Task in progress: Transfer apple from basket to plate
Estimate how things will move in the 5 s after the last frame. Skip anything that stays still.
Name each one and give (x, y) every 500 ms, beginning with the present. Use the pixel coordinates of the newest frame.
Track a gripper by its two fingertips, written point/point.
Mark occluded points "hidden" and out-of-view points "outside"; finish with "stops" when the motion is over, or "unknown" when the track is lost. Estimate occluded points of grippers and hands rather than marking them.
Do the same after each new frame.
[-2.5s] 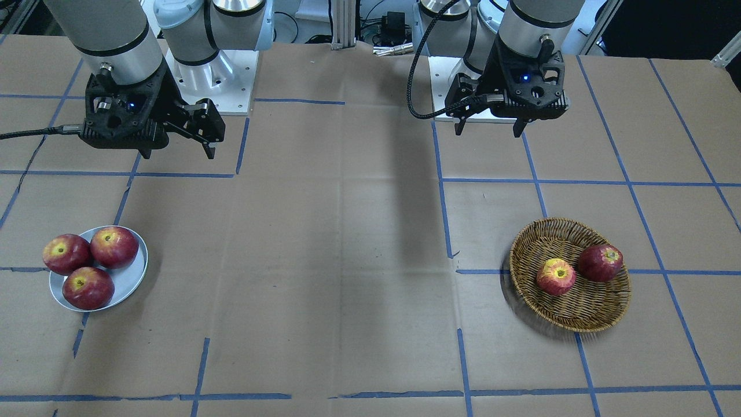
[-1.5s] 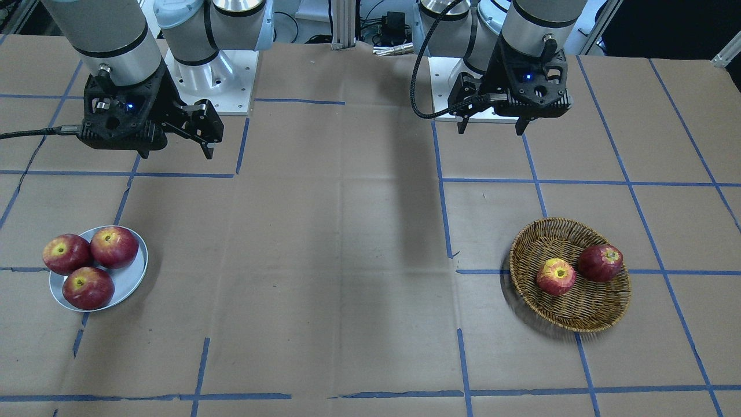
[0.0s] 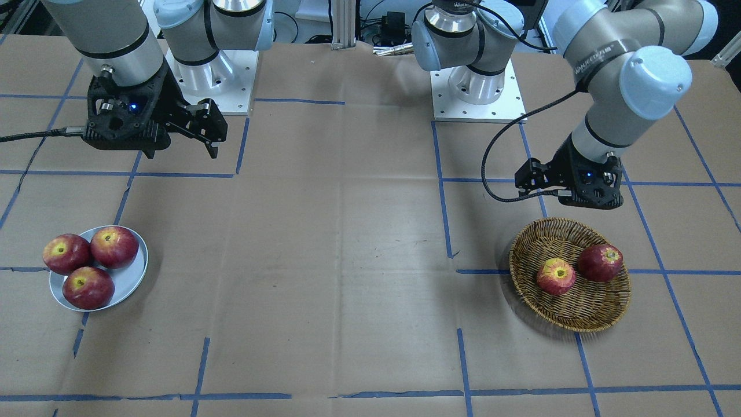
red-yellow apple: (556, 276) (556, 276) (556, 276) (556, 276) (547, 274) (528, 271) (508, 268) (421, 254) (385, 260) (358, 269) (333, 278)
robot's left gripper: (568, 209)/(525, 203) (593, 254)/(548, 247) (582, 263)/(540, 255) (576, 274)/(536, 263) (571, 278)/(534, 268) (567, 283)/(540, 276) (512, 263)/(484, 260) (428, 247)/(400, 247) (375, 263)/(348, 260) (354, 272)/(327, 268) (353, 275)/(324, 269)

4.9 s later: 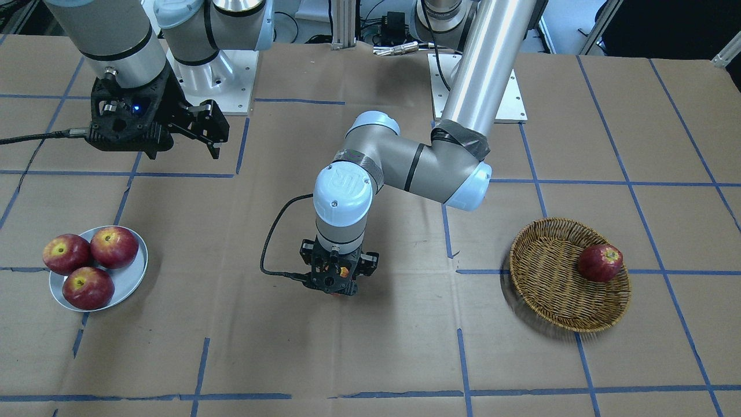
red-yellow apple: (333, 278) (333, 278) (333, 278) (333, 278) (333, 278) (333, 278) (333, 278) (333, 278) (333, 278) (312, 276) (208, 266)
robot's left gripper: (353, 275)/(324, 270) (356, 273)/(321, 267) (364, 265)/(319, 257) (446, 248)/(394, 243) (528, 235)/(473, 230) (548, 232)/(493, 228) stops
robot's right gripper: (215, 155)/(158, 155) (216, 155)/(159, 155) (215, 157)/(158, 156) (215, 157)/(158, 157) (244, 183)/(187, 180) (330, 241)/(277, 239) (354, 270)/(307, 267) (352, 277)/(308, 275) (353, 278)/(312, 276) (345, 283)/(319, 281) (290, 270)/(259, 269)

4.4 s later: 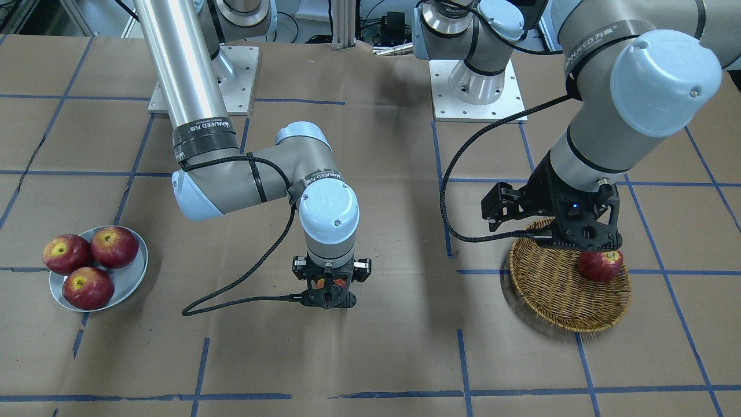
red-yellow apple: (333, 278) (229, 268) (125, 257) (73, 251) (69, 249) (66, 247) (67, 248) (68, 248) (71, 250) stops
robot's right gripper: (345, 281)/(320, 280) (314, 274)/(285, 273) (168, 254)/(134, 257) (77, 237)/(45, 245) (84, 239)/(55, 246) (85, 245)/(55, 252) (87, 245)/(57, 252) (91, 242)/(53, 251) (82, 239)/(28, 250) (72, 227)/(9, 240) (154, 187)/(93, 195)

